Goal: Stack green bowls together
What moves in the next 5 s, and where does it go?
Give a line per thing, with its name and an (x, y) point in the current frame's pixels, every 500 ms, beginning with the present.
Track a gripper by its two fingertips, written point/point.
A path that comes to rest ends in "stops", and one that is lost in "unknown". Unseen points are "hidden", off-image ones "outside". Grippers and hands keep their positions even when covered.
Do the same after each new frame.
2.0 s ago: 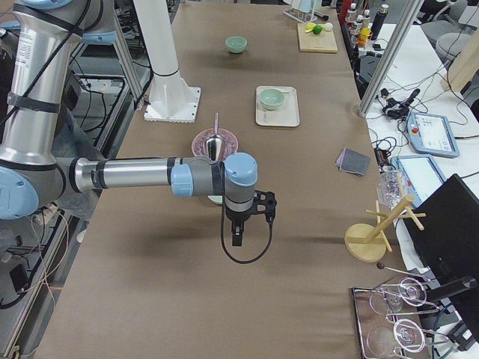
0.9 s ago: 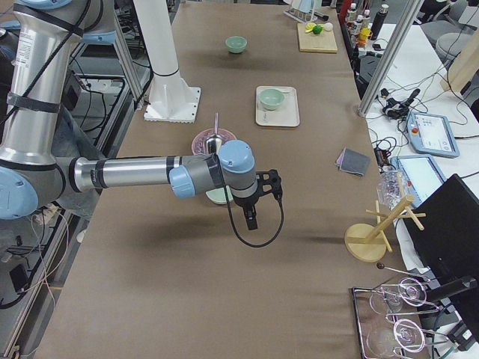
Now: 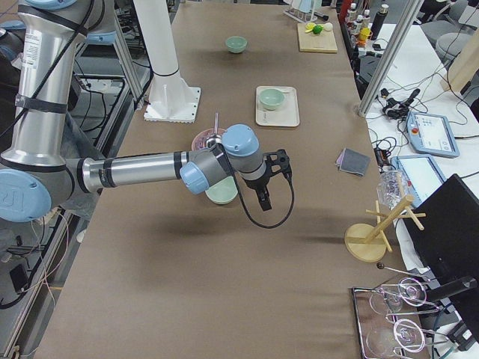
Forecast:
pale green bowl: (236, 45) (236, 45) (236, 45) (236, 45) (236, 45) (236, 45) (236, 45) (237, 46) (243, 49) (256, 60) (271, 74)
robot's left gripper: outside (266, 6)/(262, 9) (256, 20)/(253, 24) (250, 30)/(247, 35) (244, 34)/(241, 38) (240, 37)/(237, 40) (239, 39)/(237, 41) (239, 40)/(238, 40) (244, 44)/(244, 44) (258, 52)/(258, 52) (272, 63)/(272, 63)
robot's right gripper: (262, 183)/(269, 206) (260, 176)/(261, 198) (251, 183)/(251, 204) stops

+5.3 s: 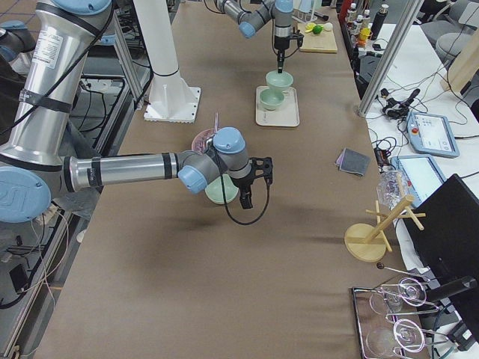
pale green bowl: (279, 81) (278, 85) (276, 89) (274, 93) (272, 96) stops
robot's left gripper: (279, 73)/(279, 73) (279, 84)/(279, 84) (276, 83)/(276, 83) (272, 86)/(272, 86) (270, 88)/(270, 88) stops

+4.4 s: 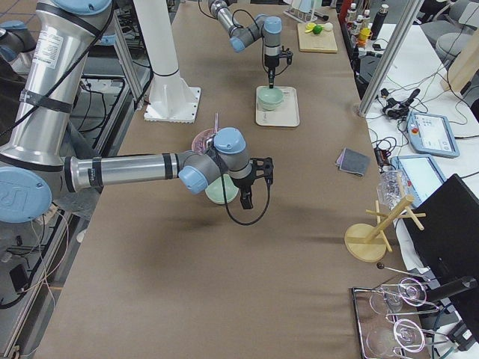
pale green bowl: (222, 190) (222, 190) (222, 190) (222, 190) (222, 190) (222, 190) (222, 190) (222, 190) (222, 190) (222, 190) (231, 184)
robot's left gripper: (270, 88)/(270, 89) (271, 89)/(271, 89) (273, 86)/(272, 91) (277, 63)/(275, 70) (282, 31)/(276, 37) (275, 16)/(270, 22) (276, 15)/(270, 20) stops
robot's right gripper: (251, 185)/(251, 207) (251, 185)/(251, 207) (251, 185)/(251, 206) (249, 187)/(250, 208) (240, 191)/(241, 211) (231, 193)/(233, 211) (226, 194)/(228, 211) (223, 196)/(225, 210) (223, 200)/(224, 207) (223, 202)/(224, 205) (226, 200)/(226, 201)

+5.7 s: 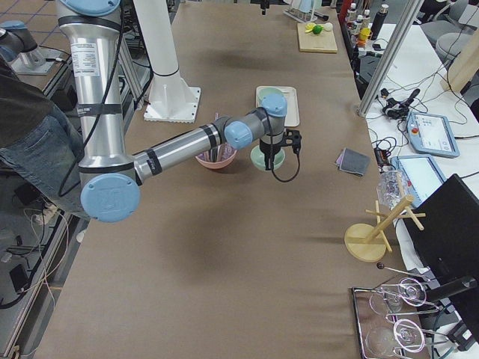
pale green bowl: (267, 158) (271, 126) (274, 94) stops
robot's left gripper: (266, 10)/(262, 16) outside outside stops
robot's right gripper: (267, 169)/(267, 170) (280, 124)/(280, 125) (272, 103)/(272, 103) (274, 94)/(274, 95) (270, 97)/(270, 98) (268, 100)/(268, 101) (268, 102)/(268, 102) (268, 102)/(268, 103) (267, 102)/(267, 103) (268, 100)/(267, 103) (277, 97)/(274, 108)

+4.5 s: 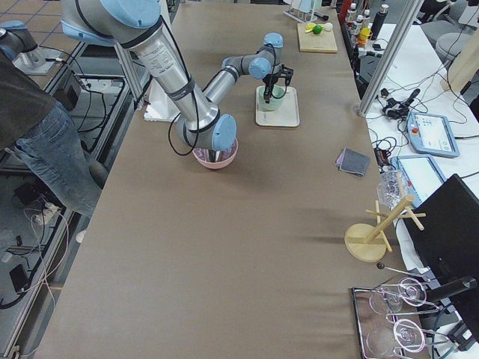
robot's right gripper: (268, 99)/(267, 103) (278, 97)/(275, 110) (281, 112)/(280, 125) (278, 157)/(282, 174) (246, 215)/(247, 238) (239, 226)/(240, 250) (241, 226)/(242, 251) (239, 226)/(240, 251) stops

